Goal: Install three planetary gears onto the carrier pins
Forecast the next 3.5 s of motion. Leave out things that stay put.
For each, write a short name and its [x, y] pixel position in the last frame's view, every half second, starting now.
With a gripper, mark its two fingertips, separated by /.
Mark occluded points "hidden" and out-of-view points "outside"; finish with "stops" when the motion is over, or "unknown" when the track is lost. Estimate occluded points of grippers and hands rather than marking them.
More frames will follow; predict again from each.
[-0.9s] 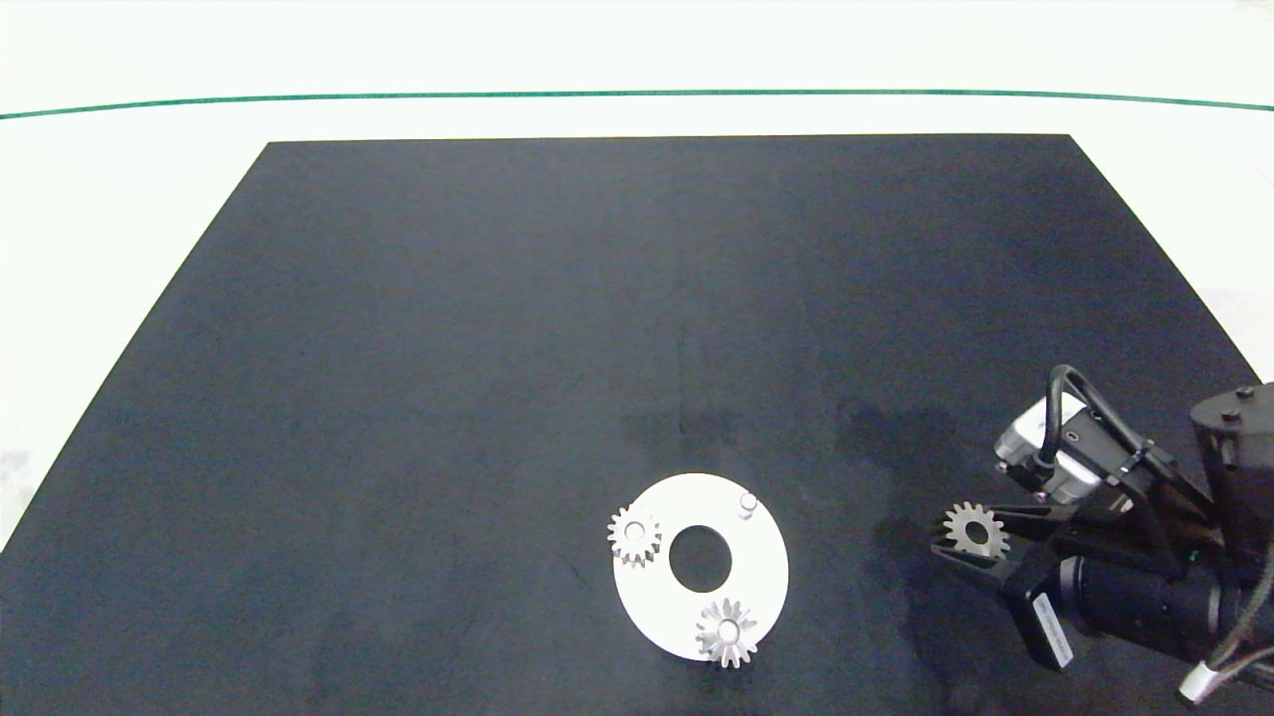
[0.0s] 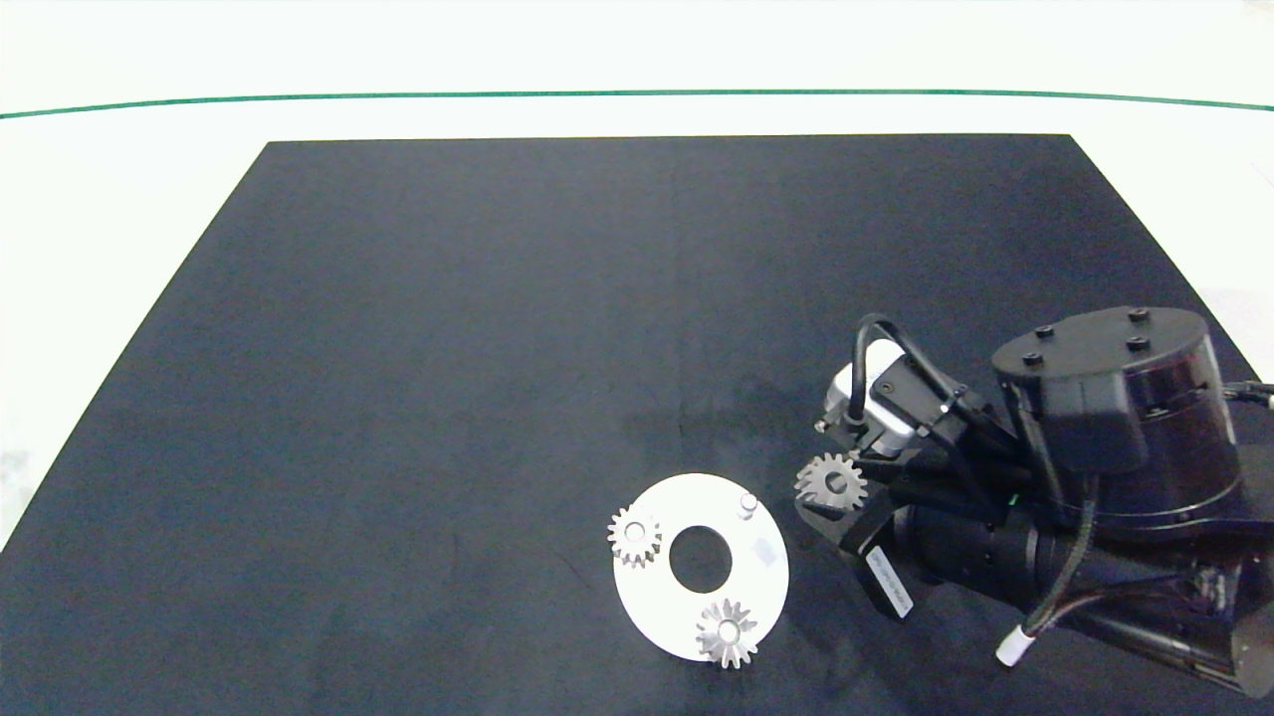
small silver gear: [832, 483] [797, 492] [770, 497] [756, 495] [751, 495] [746, 498] stops
black robot gripper: [794, 503]/[814, 467] [760, 513]/[780, 477] [736, 519]/[757, 483] [724, 517]/[744, 481] [719, 517]/[739, 481] [714, 520]/[734, 484] stops

